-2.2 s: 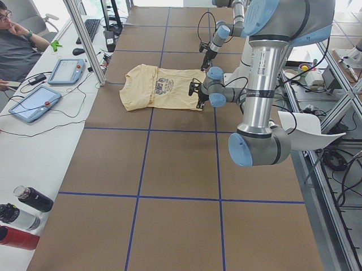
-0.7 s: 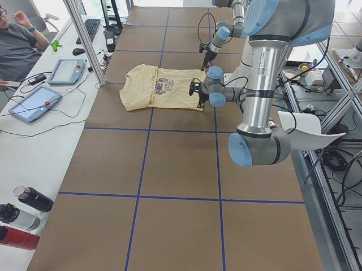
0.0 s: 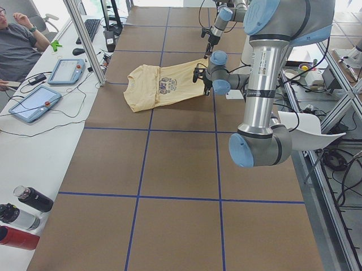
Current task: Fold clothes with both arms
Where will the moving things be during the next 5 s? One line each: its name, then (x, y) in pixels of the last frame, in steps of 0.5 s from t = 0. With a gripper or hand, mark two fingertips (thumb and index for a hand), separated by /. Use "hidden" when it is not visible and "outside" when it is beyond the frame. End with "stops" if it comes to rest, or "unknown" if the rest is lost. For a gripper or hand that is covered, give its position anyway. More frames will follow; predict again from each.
pale yellow T-shirt: (164, 86) (169, 86) (175, 86) (174, 86) (169, 85) (165, 85) (164, 86) stops
hand on the right: (15, 20)/(13, 15) (14, 21)/(11, 16) (12, 22)/(9, 17) (11, 23)/(9, 18) (12, 23)/(9, 18) (12, 23)/(10, 19) (14, 20)/(12, 15) (16, 16)/(16, 11) (18, 13)/(20, 7) (15, 16)/(15, 9) (13, 19)/(10, 12)
robot's left gripper: (203, 95)/(203, 95) (216, 84)/(216, 84) (211, 87)/(211, 87) (187, 87)/(187, 87) (167, 84)/(167, 84) (155, 84)/(155, 84) (144, 92)/(144, 92) (143, 100)/(143, 100) (143, 103)/(144, 100) (143, 101)/(147, 92) (153, 97)/(158, 86)
robot's right gripper: (204, 61)/(204, 61) (216, 52)/(216, 52) (210, 51)/(210, 51) (191, 48)/(191, 48) (176, 44)/(176, 44) (165, 43)/(165, 43) (155, 52)/(155, 52) (151, 59)/(151, 59) (151, 60)/(151, 59) (149, 60)/(152, 54) (153, 56)/(155, 49)

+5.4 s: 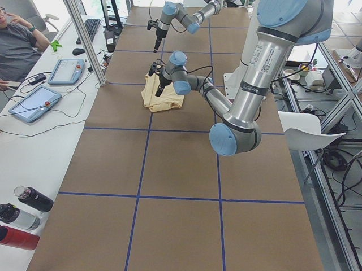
pale yellow T-shirt: (163, 88) (163, 88) (163, 88) (163, 88) (163, 88) (163, 88) (163, 88) (163, 88) (162, 89) (159, 91) (153, 94)
robot's left gripper: (156, 96)/(161, 85) (157, 96)/(161, 86) (157, 96)/(162, 86) (163, 101)/(168, 90) (175, 106)/(178, 95) (178, 106)/(180, 99) (180, 108)/(182, 101) (180, 107)/(181, 102) (180, 103)/(180, 103) (165, 108)/(165, 108) (138, 113)/(139, 113)

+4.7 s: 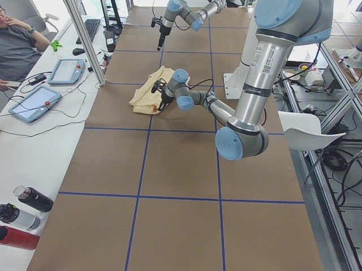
pale yellow T-shirt: (158, 91) (149, 95) (144, 98) (142, 100) stops
robot's left gripper: (154, 111)/(154, 111) (127, 112)/(127, 112) (113, 106)/(113, 106) (109, 114)/(114, 110) (112, 118)/(121, 109) stops
robot's right gripper: (159, 51)/(160, 45) (159, 52)/(160, 45) (160, 53)/(161, 47) (159, 56)/(160, 49) (152, 66)/(156, 60) (152, 79)/(155, 73) (155, 83)/(157, 79) (156, 84)/(157, 80) (155, 86)/(156, 82) stops

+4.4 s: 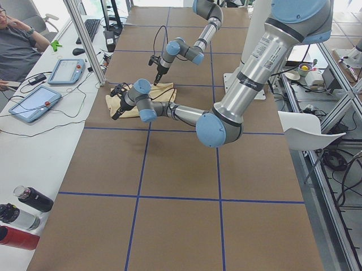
pale yellow T-shirt: (141, 100) (141, 100) (146, 97) (154, 91) (160, 86) stops
robot's right gripper: (155, 86)/(156, 83) (155, 84)/(155, 84) (158, 81)/(158, 81) (167, 72)/(167, 72) (176, 71)/(176, 71) (170, 72)/(171, 68) (167, 79)/(168, 69) (167, 79)/(169, 69) (167, 80)/(168, 70) (167, 79)/(168, 68) (166, 78)/(167, 66)

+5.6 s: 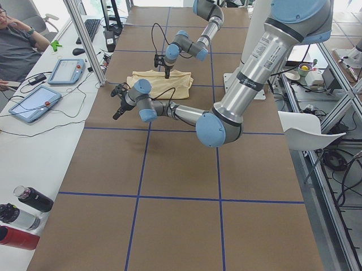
robot's right gripper: (166, 77)/(167, 66) (167, 77)/(167, 66) (167, 78)/(168, 67) (168, 78)/(169, 66) (169, 75)/(169, 64) (168, 70)/(168, 59) (170, 66)/(169, 55) (168, 63)/(167, 53) (158, 69)/(157, 59) (151, 70)/(151, 60) (152, 70)/(152, 60)

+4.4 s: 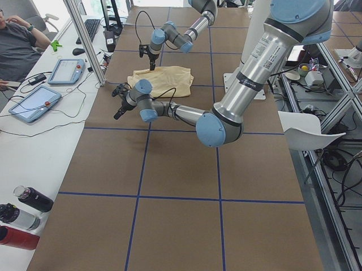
robot's left gripper: (116, 118)/(124, 109) (116, 116)/(124, 108) (115, 115)/(124, 106) (115, 114)/(124, 105) (116, 114)/(124, 105) (117, 111)/(126, 102) (130, 97)/(137, 87) (168, 86)/(171, 75) (184, 95)/(186, 84) (186, 100)/(187, 90) (187, 98)/(188, 91)
robot's right gripper: (152, 71)/(151, 60) (152, 70)/(151, 60) (154, 70)/(153, 60) (155, 71)/(154, 61) (152, 67)/(152, 57) (148, 60)/(148, 50) (150, 58)/(150, 49) (168, 55)/(168, 48) (181, 56)/(181, 50) stops

